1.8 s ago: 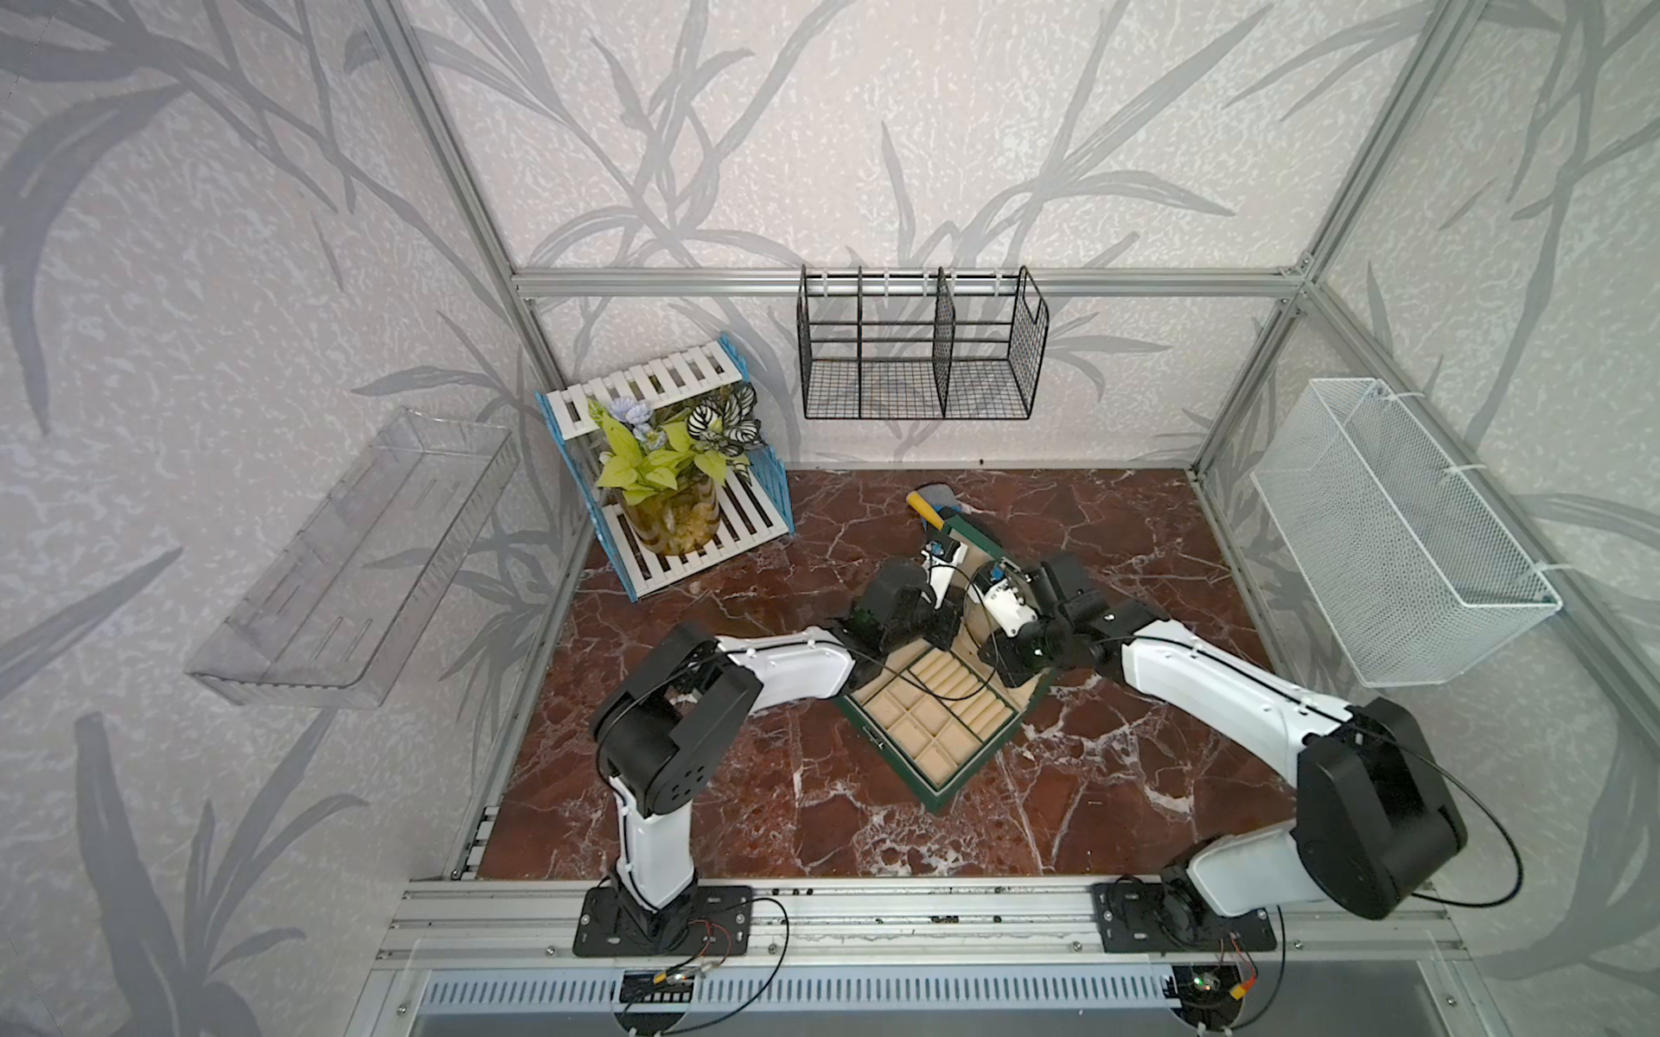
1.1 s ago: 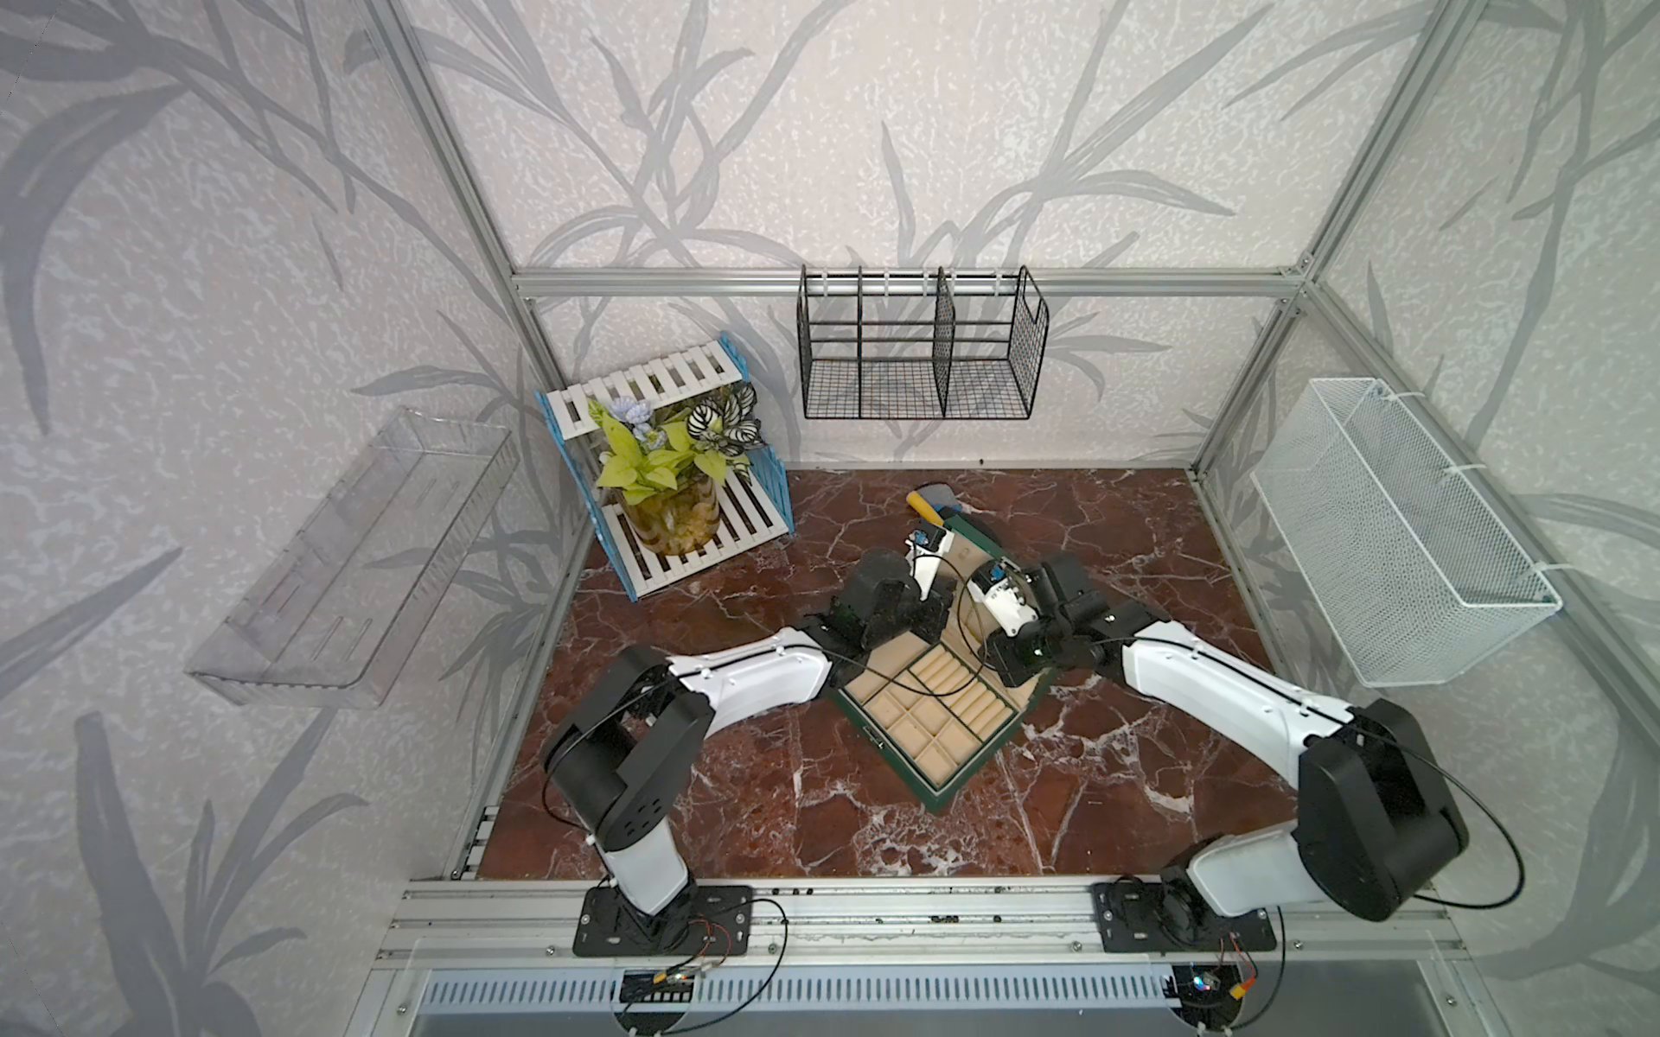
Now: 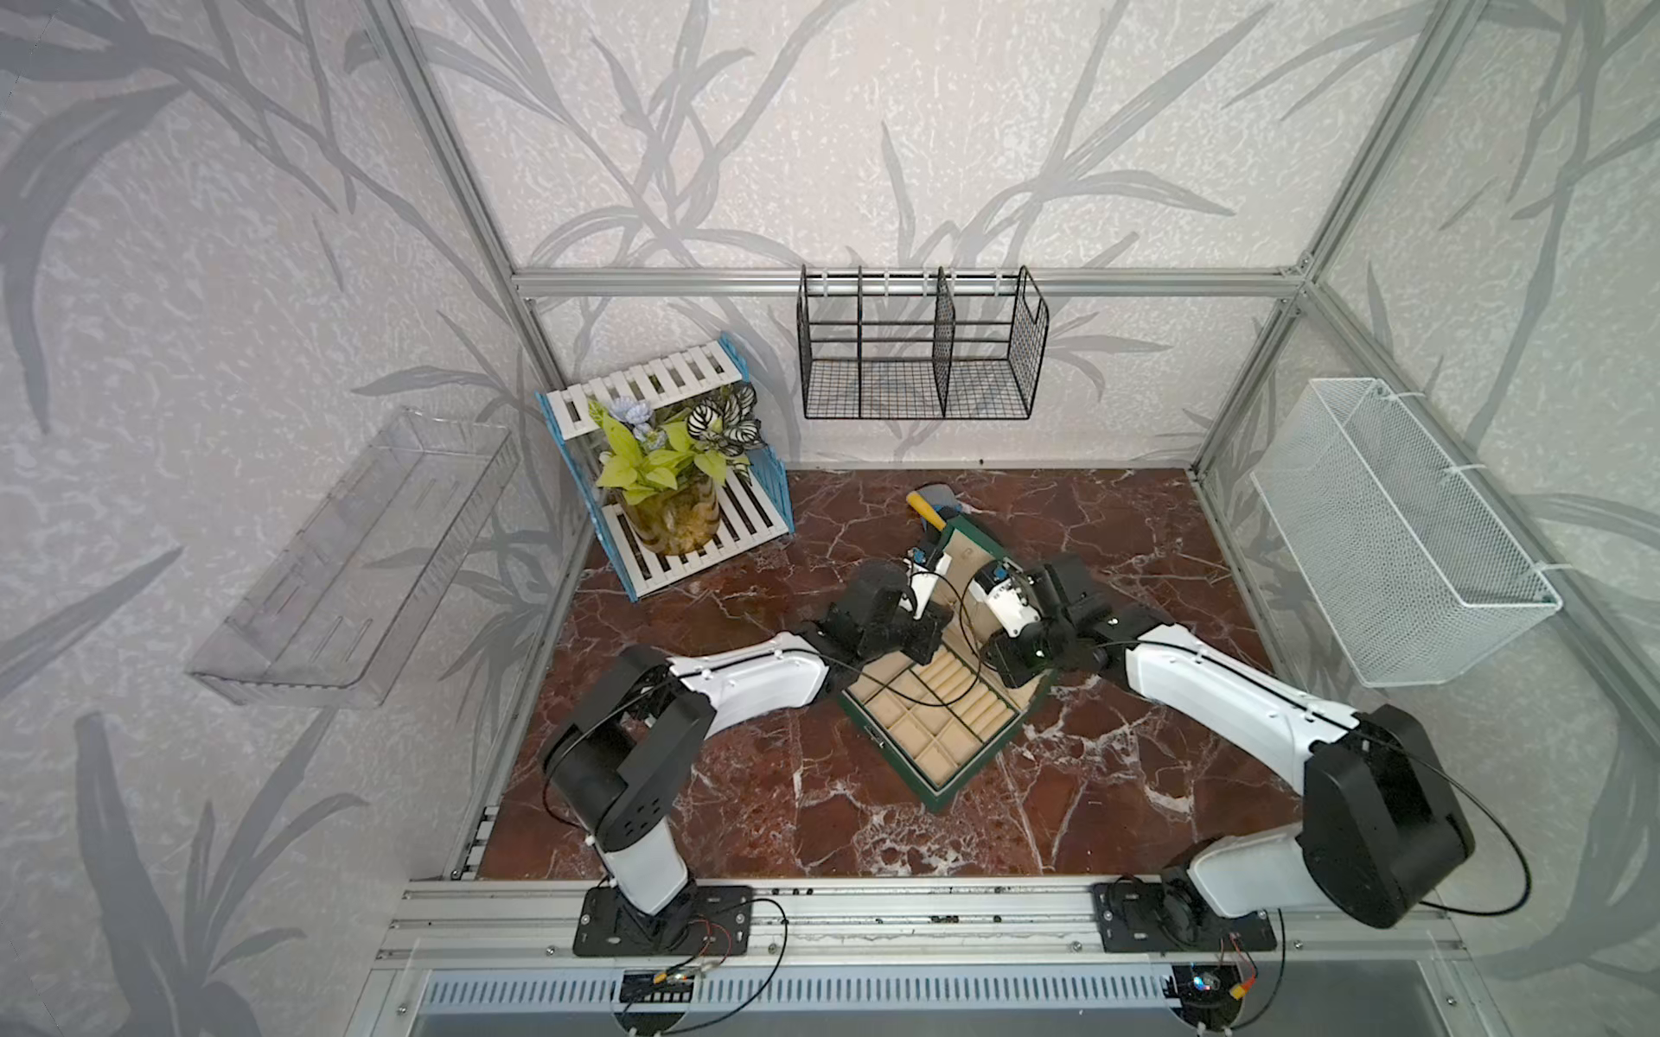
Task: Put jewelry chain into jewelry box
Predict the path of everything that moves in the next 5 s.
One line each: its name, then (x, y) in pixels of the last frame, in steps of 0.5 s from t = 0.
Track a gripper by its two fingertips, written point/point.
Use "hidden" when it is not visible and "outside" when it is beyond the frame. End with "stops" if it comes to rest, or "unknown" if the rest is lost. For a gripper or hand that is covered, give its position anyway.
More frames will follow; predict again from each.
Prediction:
robot's left gripper: (945, 612)/(952, 616) (954, 624)/(967, 633) (962, 631)/(974, 638) (970, 630)/(971, 630) (971, 608)/(972, 608) (947, 588)/(960, 596) (954, 584)/(971, 597) (963, 582)/(975, 591) (969, 589)/(970, 590) (963, 599)/(963, 599) (954, 588)/(971, 601)

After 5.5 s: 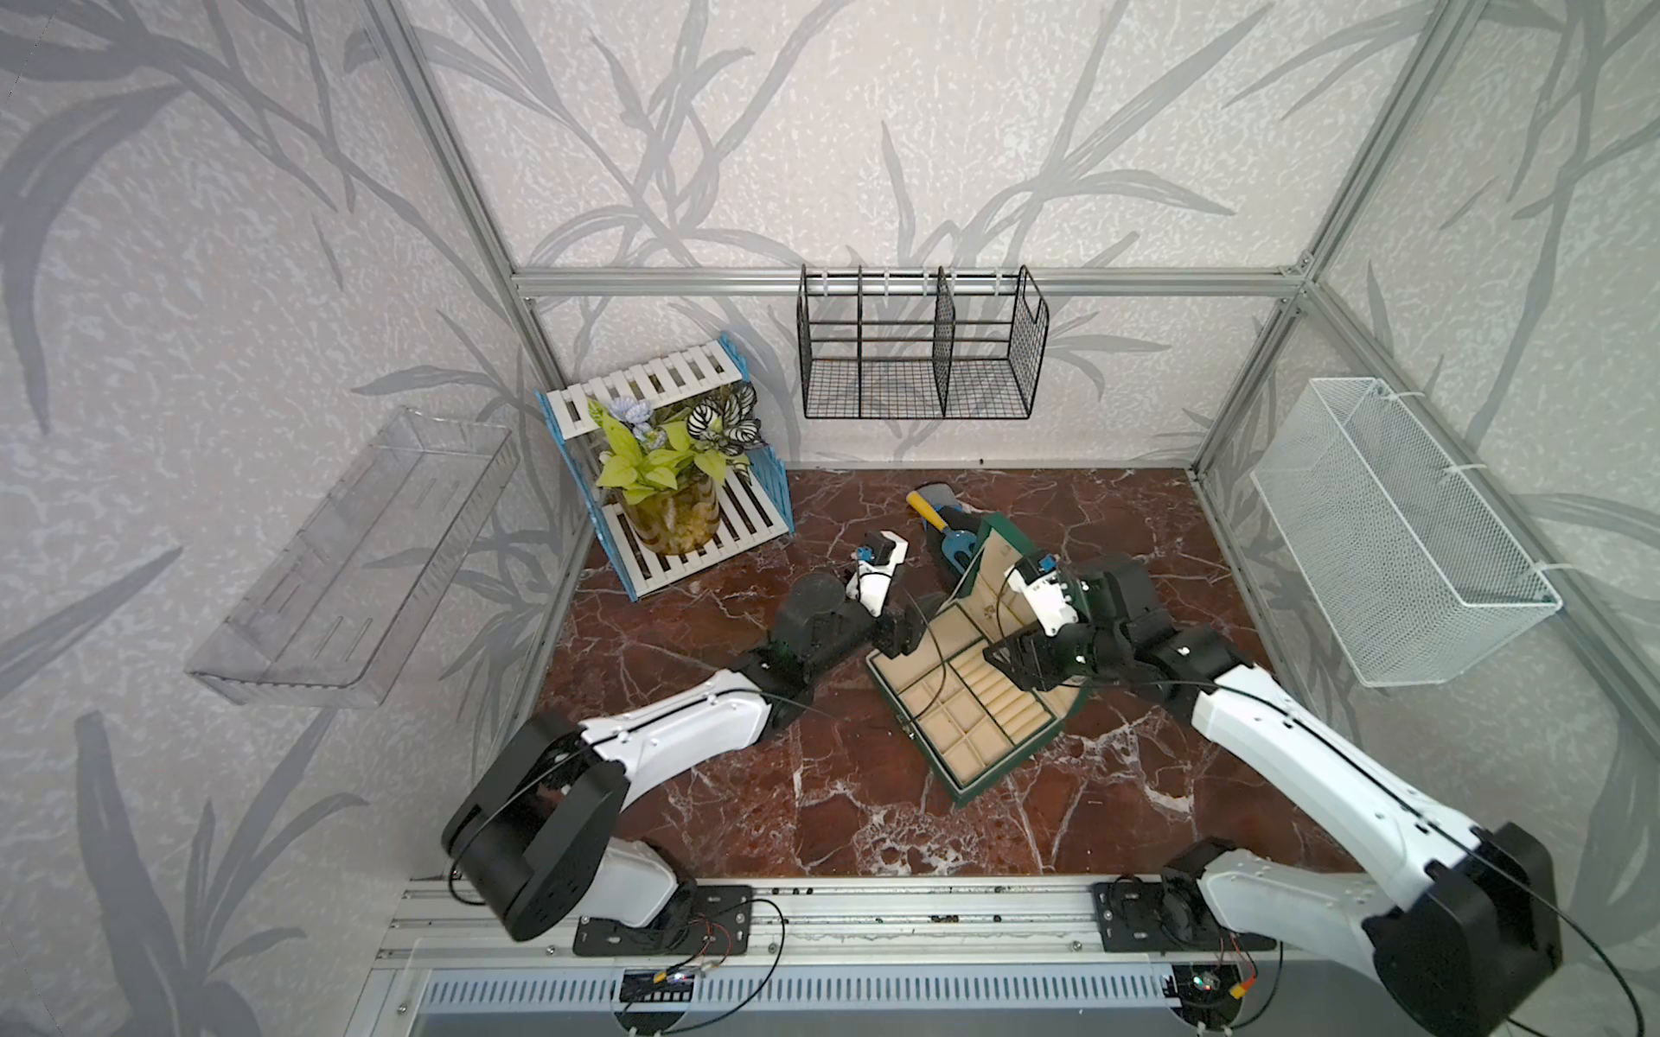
green jewelry box: (986, 658) (1069, 658) stops
robot's left gripper: (904, 572)/(942, 598) (847, 579)/(895, 604) (825, 582)/(874, 603) (813, 596)/(863, 616) (822, 601)/(870, 623) (825, 602)/(872, 625) (823, 601)/(871, 625) (823, 600)/(871, 624) (822, 601)/(870, 625) (806, 599)/(855, 620) (796, 603)/(846, 622)
robot's right gripper: (986, 654)/(1015, 637) (1011, 628)/(1050, 611) (1035, 599)/(1086, 585) (1055, 604)/(1094, 598) (1054, 613)/(1079, 599) (1069, 619)/(1088, 605) (1082, 611)/(1087, 607) (1072, 615)/(1076, 611) (1052, 624)/(1079, 606) (1165, 566)/(1230, 579) (1165, 606)/(1222, 640)

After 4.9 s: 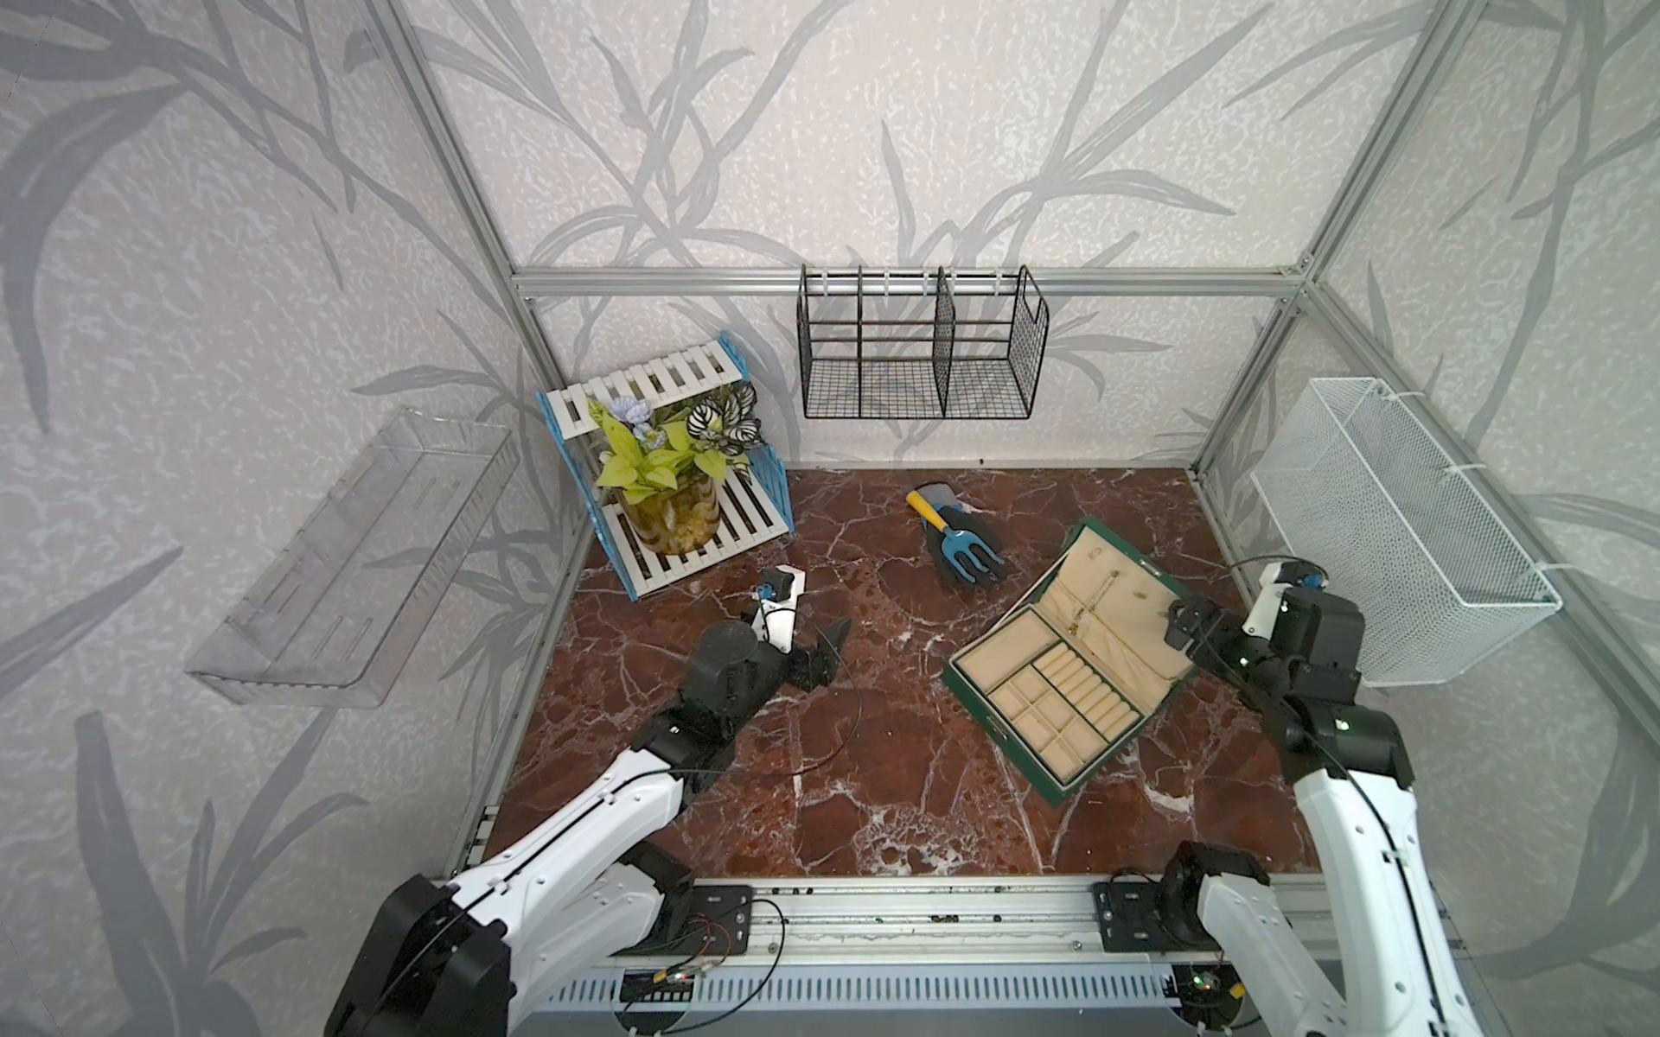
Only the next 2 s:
green jewelry box: (1071, 658) (1037, 643) (1017, 640) stops
thin jewelry chain: (1092, 601) (1040, 586) (1001, 581) (996, 580) (988, 578)
robot's left gripper: (796, 602)/(847, 621) (791, 604)/(842, 623) (713, 609)/(771, 609) (649, 630)/(715, 619) (659, 608)/(724, 603)
robot's right gripper: (1174, 606)/(1233, 641) (1117, 581)/(1165, 601) (1153, 572)/(1208, 601) (1108, 632)/(1167, 652) (1092, 614)/(1151, 619)

